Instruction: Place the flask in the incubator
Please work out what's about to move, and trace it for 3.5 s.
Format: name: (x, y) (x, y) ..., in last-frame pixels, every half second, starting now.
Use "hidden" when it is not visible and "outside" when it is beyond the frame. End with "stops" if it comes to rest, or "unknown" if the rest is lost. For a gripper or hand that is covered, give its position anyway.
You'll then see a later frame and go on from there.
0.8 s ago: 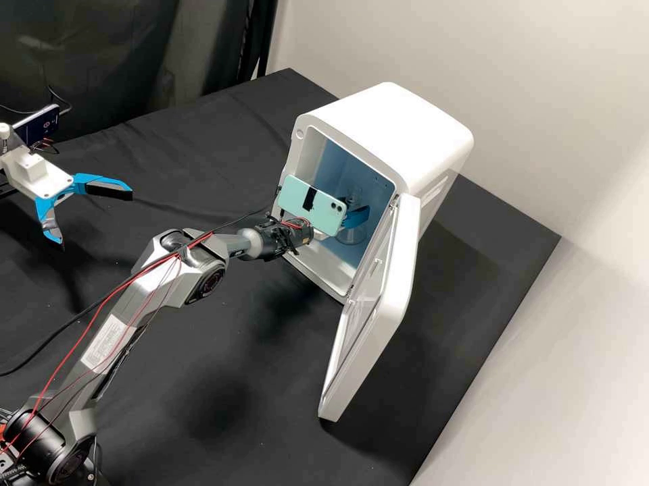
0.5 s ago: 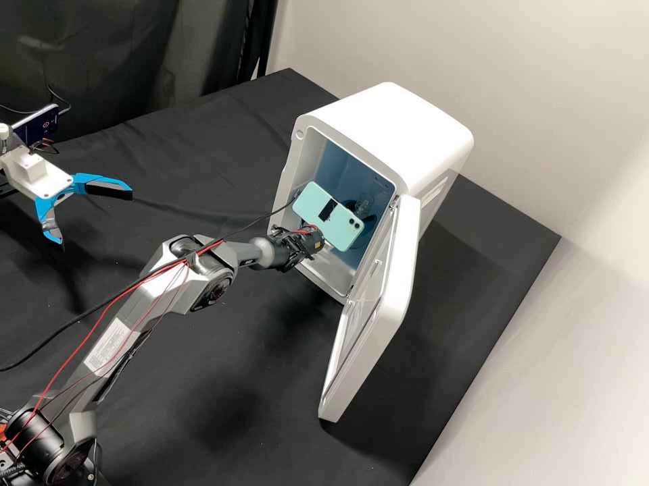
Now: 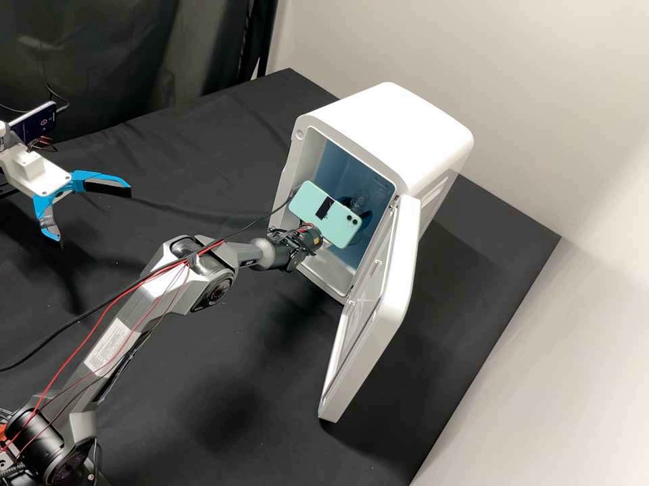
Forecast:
robot's right gripper: (354, 230) (354, 230) (356, 235) (348, 247) (346, 248) (349, 252) (347, 255) (321, 261)

